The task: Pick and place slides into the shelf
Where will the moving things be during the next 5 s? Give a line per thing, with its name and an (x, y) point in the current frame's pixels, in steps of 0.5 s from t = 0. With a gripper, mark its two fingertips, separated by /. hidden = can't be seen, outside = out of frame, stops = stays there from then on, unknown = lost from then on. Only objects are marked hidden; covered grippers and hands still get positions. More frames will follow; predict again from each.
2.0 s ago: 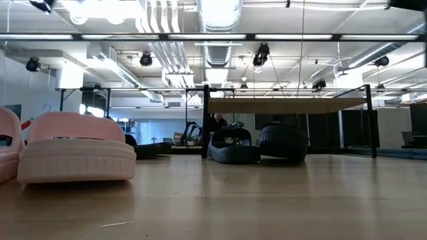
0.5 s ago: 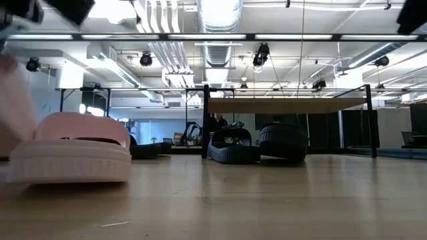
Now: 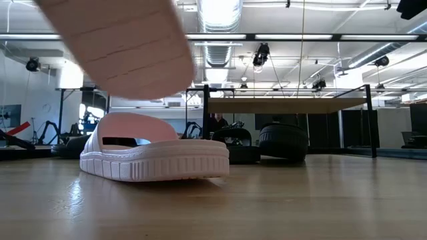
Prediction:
pink slide sandal: (113, 30) (203, 79) (294, 129) (366, 168) (366, 168) (366, 168) (360, 164) (381, 141) (395, 125) (380, 134) (366, 144)
robot's left gripper: (128, 27)/(128, 27) (251, 98)/(251, 98) (294, 118)/(305, 118) (250, 46)/(273, 11) (155, 16)/(147, 4) (78, 17)/(62, 7) (35, 21)/(23, 10) (33, 36)/(20, 33) (38, 36)/(27, 31) (39, 36)/(28, 30) (34, 38)/(23, 31)
robot's right gripper: (404, 13)/(407, 18) (412, 24)/(415, 28) (424, 29)/outside outside outside/(425, 54) (394, 93)/(376, 86) (346, 137)/(340, 126) (384, 114)/(383, 114) (384, 116)/(384, 116) (350, 132)/(350, 131) (348, 145)/(346, 133)

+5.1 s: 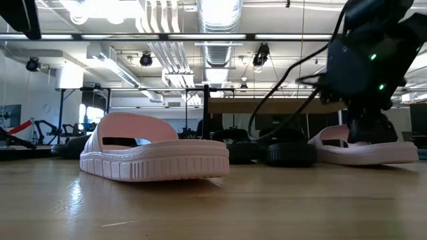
pink slide sandal: (153, 149) (153, 149) (153, 149) (156, 142) (202, 100) (331, 45) (368, 70) (391, 120) (404, 151) (404, 151) (404, 146)
robot's left gripper: (33, 42)/(22, 34) (95, 77)/(99, 73) (112, 127)/(122, 133) (121, 130)/(128, 139) (171, 113)/(171, 113) (304, 16)/(304, 16) (373, 66)/(377, 67) (389, 86)/(414, 84) (317, 59)/(347, 38) (147, 49)/(135, 38) (61, 74)/(45, 68)
robot's right gripper: (350, 142)/(349, 129) (363, 96)/(362, 87) (412, 77)/(413, 75) (412, 81)/(413, 80) outside outside outside outside outside outside outside

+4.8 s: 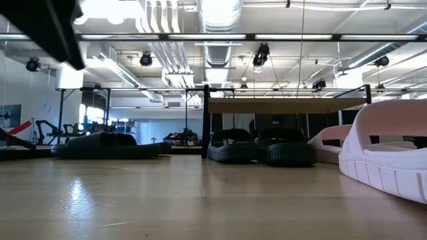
pink slide sandal: (363, 146) (365, 146) (368, 147) (369, 147) (369, 147) (369, 147) (362, 147) (350, 146) (346, 146) stops
pink slide sandal: (404, 151) (404, 139) (404, 128) hidden (424, 125) (421, 129) (415, 133) (406, 134) (400, 133) (399, 140) (399, 145)
robot's left gripper: (78, 69)/(63, 61) (58, 82)/(36, 81) (54, 84)/(32, 82) (58, 83)/(38, 83) (56, 84)/(40, 81) (63, 81)/(49, 77) (78, 77)/(69, 69) (79, 77)/(71, 69) (79, 77)/(71, 69) (78, 78)/(70, 69) (72, 80)/(62, 70)
robot's right gripper: outside (423, 109)/(410, 97) (387, 115)/(387, 114) outside outside (422, 111)/(422, 110) (417, 126)/(416, 126) (385, 120)/(384, 119) (378, 119)/(377, 119) (384, 127)/(378, 121) (380, 112)/(370, 100)

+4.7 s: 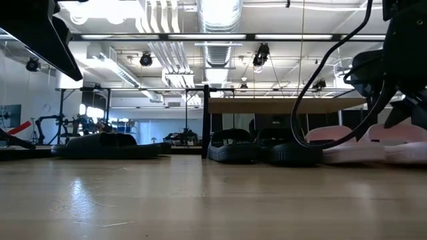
black slide sandal: (106, 147) (106, 147) (106, 147) (106, 147) (106, 147) (103, 147) (103, 144) (112, 134) (171, 36) (228, 36) (248, 77)
robot's left gripper: (78, 78)/(69, 69) (75, 74)/(65, 59) (81, 71)/(88, 59) (83, 81)/(91, 87) (97, 109)/(106, 119) (88, 126)/(95, 137) (91, 132)/(92, 133) (98, 127)/(98, 127) (168, 24)/(168, 24) (220, 35)/(220, 35) (246, 67)/(246, 67)
robot's right gripper: (387, 127)/(376, 116) (381, 99)/(373, 89) (346, 14)/(357, 30) (345, 4)/(362, 20) outside/(399, 4) outside outside/(395, 8) outside/(394, 8) outside outside outside

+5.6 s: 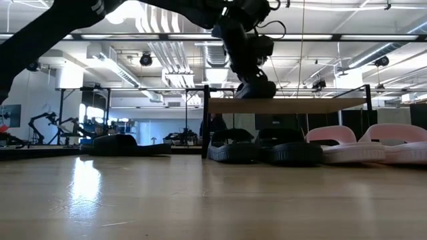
black slide sandal: (125, 146) (125, 146) (125, 146) (125, 146) (125, 146) (135, 126) (150, 92) (166, 58) (183, 41) (217, 21) (248, 7)
robot's left gripper: (247, 83)/(247, 83) (244, 73)/(248, 80) (223, 39)/(228, 45) (158, 64)/(164, 69) (111, 117)/(118, 125) (117, 124)/(124, 131) (113, 137)/(116, 140) (134, 100)/(135, 100) (171, 18)/(171, 18) (209, 22)/(209, 22) outside

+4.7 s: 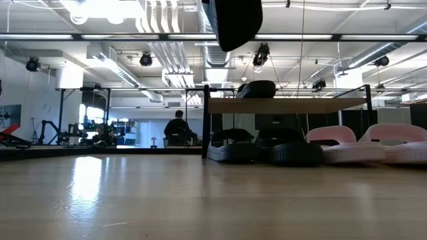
black slide sandal: (235, 10) (258, 5) (258, 3) (258, 2) (260, 3) (274, 7) (294, 18) (302, 37) (305, 58) (305, 74) (308, 89)
robot's left gripper: (216, 2)/(216, 2) outside outside outside outside outside (115, 32)/(120, 29) (122, 30)/(125, 34) (164, 27)/(168, 24) (167, 22)/(167, 19) (160, 34)/(161, 32)
robot's right gripper: outside outside outside outside outside outside (297, 8)/(298, 8) (324, 46)/(324, 46) (305, 59)/(305, 59) (307, 73)/(307, 73) (317, 93)/(318, 93)

